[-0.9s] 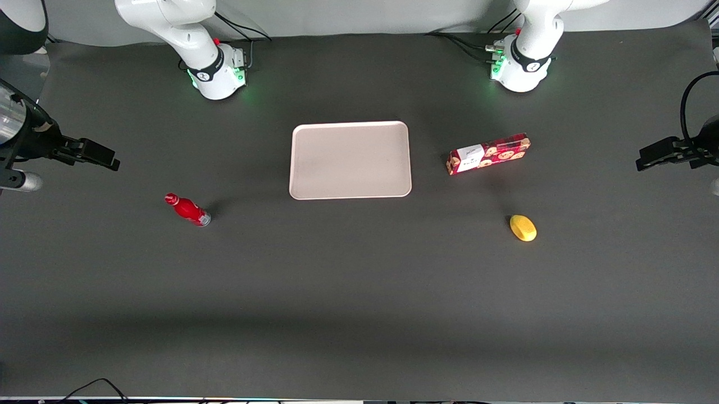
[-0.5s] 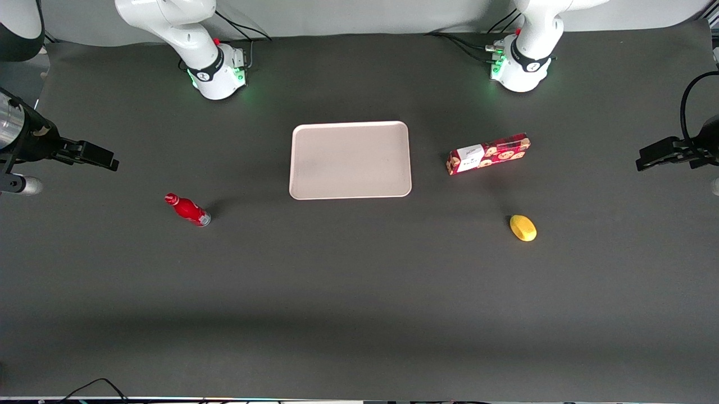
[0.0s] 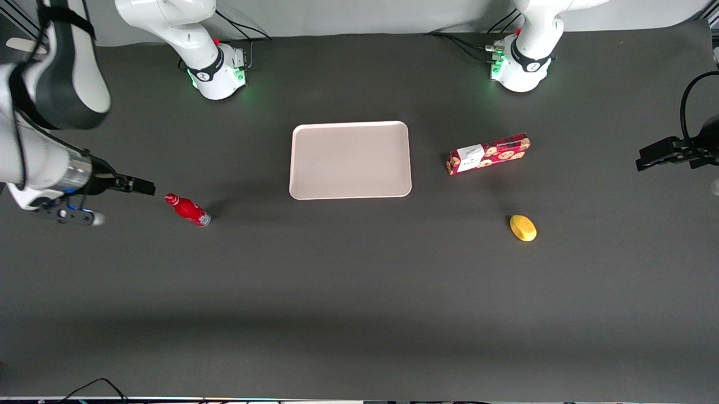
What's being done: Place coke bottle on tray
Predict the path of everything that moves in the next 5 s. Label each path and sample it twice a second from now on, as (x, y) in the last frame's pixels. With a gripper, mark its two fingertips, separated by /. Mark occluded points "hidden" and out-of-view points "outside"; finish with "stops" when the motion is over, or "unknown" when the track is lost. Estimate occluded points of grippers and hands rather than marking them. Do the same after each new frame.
red coke bottle: (189, 210) (189, 210) (189, 210) (182, 204) (176, 198) (204, 182) (250, 161) (283, 151) (297, 158) (305, 162) (307, 162)
left gripper: (153, 193)/(155, 185) (180, 205)/(183, 199) (178, 204)/(185, 197) (170, 199)/(176, 192) (161, 194)/(167, 186) (190, 178)/(196, 170) (239, 156)/(246, 149) (274, 146)/(283, 140) (291, 155)/(303, 149) (300, 158)/(313, 154) (283, 158)/(293, 152)

